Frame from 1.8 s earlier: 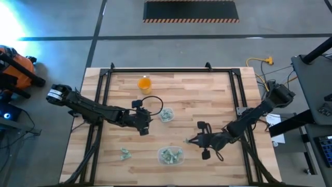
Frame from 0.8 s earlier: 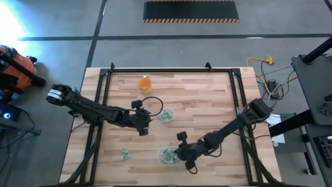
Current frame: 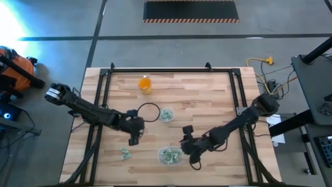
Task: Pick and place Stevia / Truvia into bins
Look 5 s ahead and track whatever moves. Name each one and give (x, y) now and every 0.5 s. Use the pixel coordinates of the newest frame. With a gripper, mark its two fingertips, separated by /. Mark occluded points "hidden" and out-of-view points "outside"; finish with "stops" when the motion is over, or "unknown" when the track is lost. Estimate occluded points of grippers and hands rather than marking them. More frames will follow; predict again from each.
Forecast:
green sweetener packet: (125, 151) hidden (125, 151) hidden hidden hidden hidden (152, 155) (161, 154) (166, 154) (167, 154)
robot's left gripper: (143, 127)/(144, 133) (130, 140)/(130, 146) (124, 147)/(124, 153) (123, 148)/(122, 154) (122, 148)/(121, 153) (121, 151)/(121, 151) (126, 147)/(126, 147) (152, 155)/(152, 155) (162, 151)/(162, 151) (165, 155)/(165, 155) (165, 155)/(165, 155)
robot's right gripper: (181, 147)/(180, 142) (191, 142)/(191, 139) stops

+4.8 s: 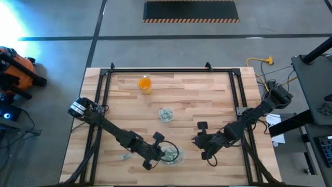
robot's left gripper: (165, 155)/(165, 155) (166, 152)/(164, 156) (151, 144)/(150, 149) (137, 149)/(137, 154) (130, 151)/(131, 157) (128, 153)/(129, 158) (129, 153)/(129, 158) (129, 155)/(130, 158) (132, 154)/(132, 154) (146, 147)/(146, 147) (162, 147)/(162, 147)

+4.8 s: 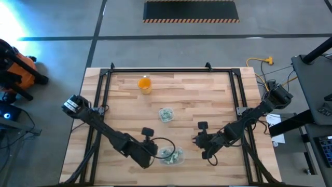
robot's left gripper: (157, 147)/(157, 147) (169, 153)/(169, 154) (170, 156)/(170, 156) (169, 153)/(168, 156) (170, 149)/(168, 155) (164, 122)/(164, 128) (150, 110)/(151, 117) (138, 103)/(139, 109) (139, 100)/(140, 106) (134, 101)/(135, 107) (133, 101)/(133, 107)
robot's right gripper: (193, 141)/(193, 139) (193, 141)/(193, 139) (193, 141)/(193, 139) (193, 141)/(193, 139) (190, 143)/(190, 141) (192, 134)/(192, 132) (200, 124)/(200, 122) (211, 116)/(211, 114) (214, 114)/(214, 112) (219, 109)/(220, 107) (227, 114)/(226, 112)

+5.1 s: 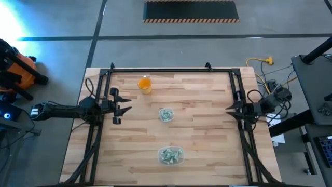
robot's left gripper: (133, 101)/(133, 107) (134, 102)/(134, 107) (135, 103)/(136, 108) (133, 102)/(134, 108) (129, 103)/(129, 109) (129, 105)/(129, 111) (131, 107)/(131, 113) stops
robot's right gripper: (226, 112)/(226, 110) (220, 109)/(220, 107) (216, 109)/(215, 107) (212, 106)/(212, 105) (212, 105)/(212, 104) (211, 107)/(211, 105) (210, 109)/(210, 107) stops

